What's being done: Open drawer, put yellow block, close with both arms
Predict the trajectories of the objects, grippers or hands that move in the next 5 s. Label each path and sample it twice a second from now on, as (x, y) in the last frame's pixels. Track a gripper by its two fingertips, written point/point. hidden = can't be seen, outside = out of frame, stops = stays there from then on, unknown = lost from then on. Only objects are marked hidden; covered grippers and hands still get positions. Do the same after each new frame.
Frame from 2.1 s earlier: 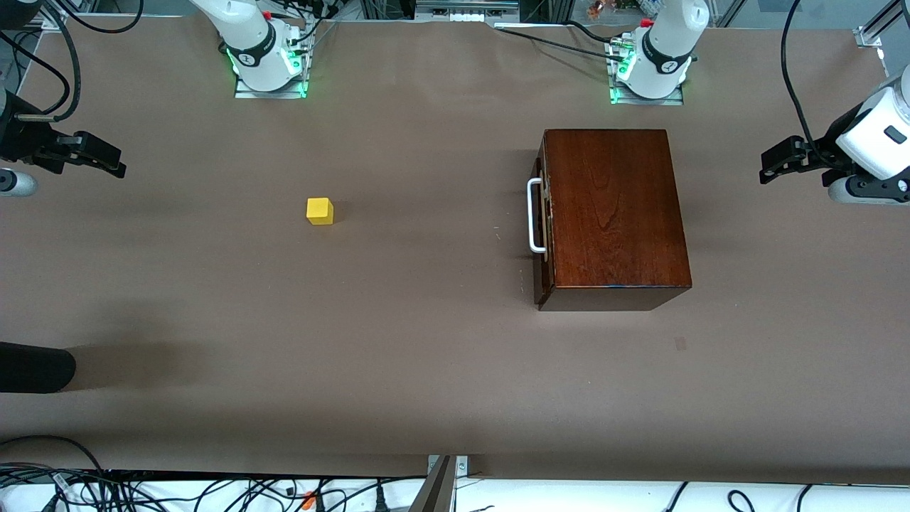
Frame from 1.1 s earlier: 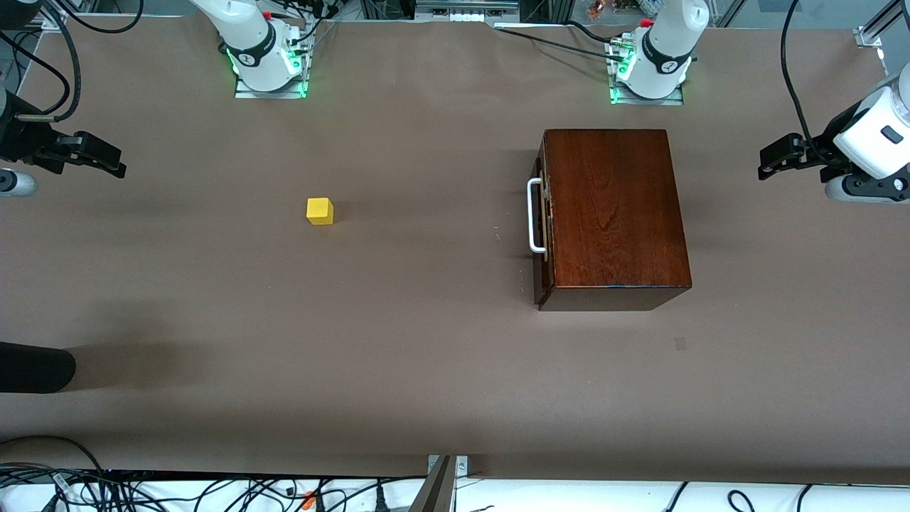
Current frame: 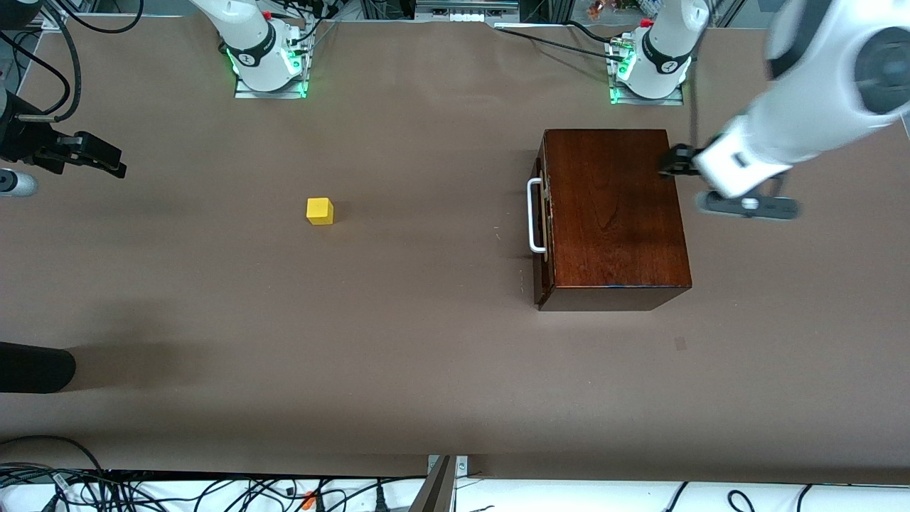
robot's left gripper: (666, 173)/(719, 180) (551, 162)/(599, 169) (490, 175)/(534, 181) (484, 184)/(524, 187) (489, 198)/(527, 198) (497, 207)/(535, 204) (497, 211)/(535, 207) (496, 214)/(533, 209) (492, 215)/(529, 210) (477, 215)/(515, 211) (466, 214)/(504, 210)

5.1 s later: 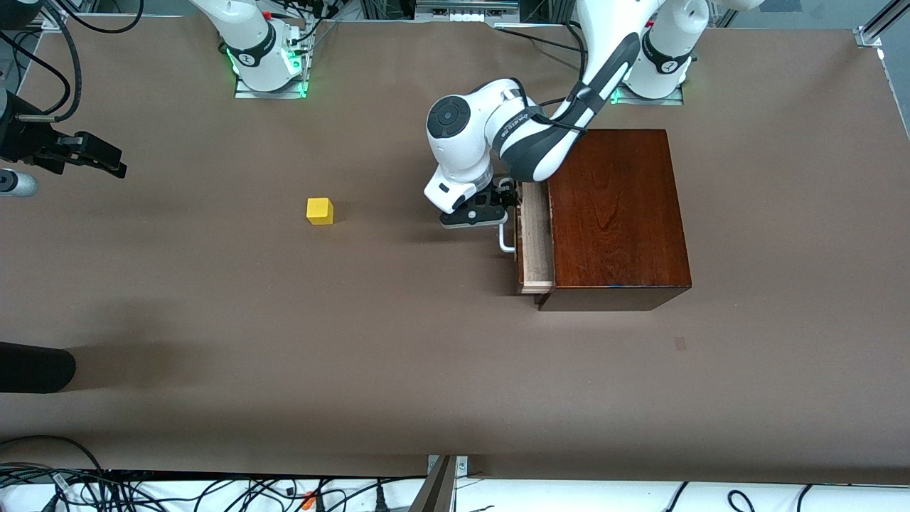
robot's left gripper: (464, 214)/(502, 210) (459, 213)/(497, 209) (457, 212)/(495, 209) (453, 211)/(492, 208) (451, 209)/(489, 207) (446, 190)/(485, 189) (493, 191)/(540, 191) (590, 219)/(642, 211) (670, 210)/(727, 210) (763, 183)/(824, 185) (769, 179)/(829, 180)
robot's right gripper: (65, 169)/(121, 172) (65, 169)/(121, 172) (65, 169)/(121, 172) (65, 169)/(121, 172) (65, 169)/(121, 172) (65, 169)/(122, 172) (66, 169)/(122, 172) (115, 164)/(170, 167) (226, 135)/(277, 141) (245, 138)/(289, 145) (284, 186)/(321, 191)

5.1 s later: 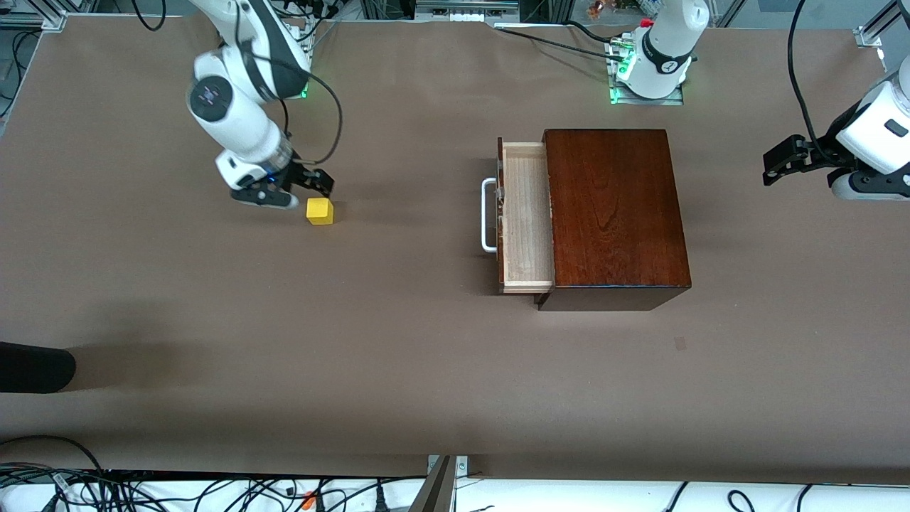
yellow block: (320, 210) (320, 210) (320, 210) (321, 211) (317, 213) (289, 212) (277, 191) (366, 161) (440, 156) (503, 158) (520, 193)
robot's right gripper: (291, 190)/(327, 195) (313, 203)/(347, 206) (305, 208)/(340, 209) (307, 207)/(338, 208) (312, 211)/(332, 211) (279, 208)/(303, 209) (251, 182)/(280, 187) (362, 149)/(385, 162) (454, 133)/(466, 155) (510, 150)/(513, 174) (527, 182)/(527, 204)

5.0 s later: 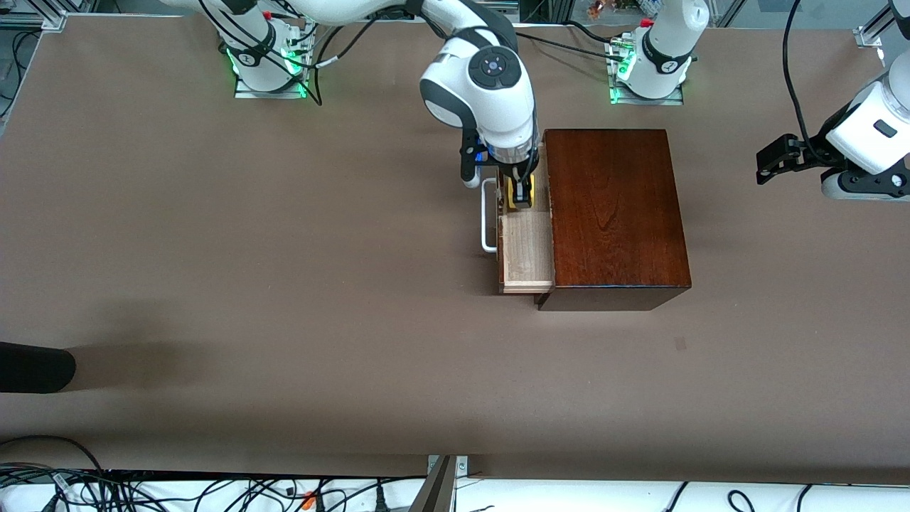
robot's left gripper: (761, 178)/(821, 180) (761, 178)/(821, 180) (761, 178)/(820, 180) (760, 178)/(820, 180) (752, 172)/(812, 177) (677, 141)/(727, 167) (567, 144)/(595, 186) (495, 166)/(496, 211) (458, 172)/(450, 211) (475, 192)/(466, 228) (502, 195)/(498, 233)
robot's right gripper: (527, 182)/(527, 204) (527, 190)/(527, 211) (523, 182)/(522, 218) (496, 160)/(500, 201) (379, 174)/(405, 215) (243, 181)/(286, 213) (109, 190)/(162, 205) (66, 188)/(123, 194) (69, 182)/(125, 184) stops

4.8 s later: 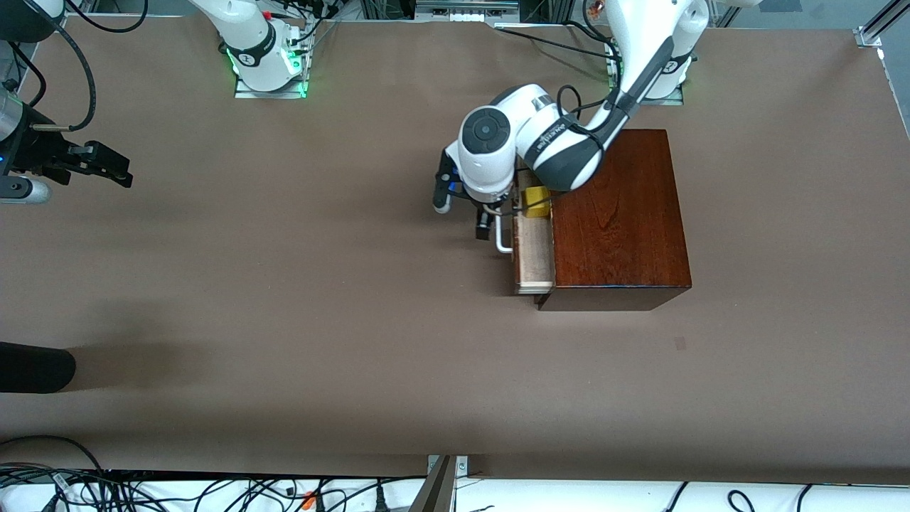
robot's left gripper: (491, 194)/(485, 231) (517, 200)/(516, 239) (522, 200)/(522, 239) (525, 200)/(525, 239) (526, 199)/(526, 238) (508, 185)/(516, 224) (496, 155)/(526, 185) (572, 171)/(619, 186) (693, 213)/(750, 214) (763, 190)/(823, 189) (769, 166)/(828, 166)

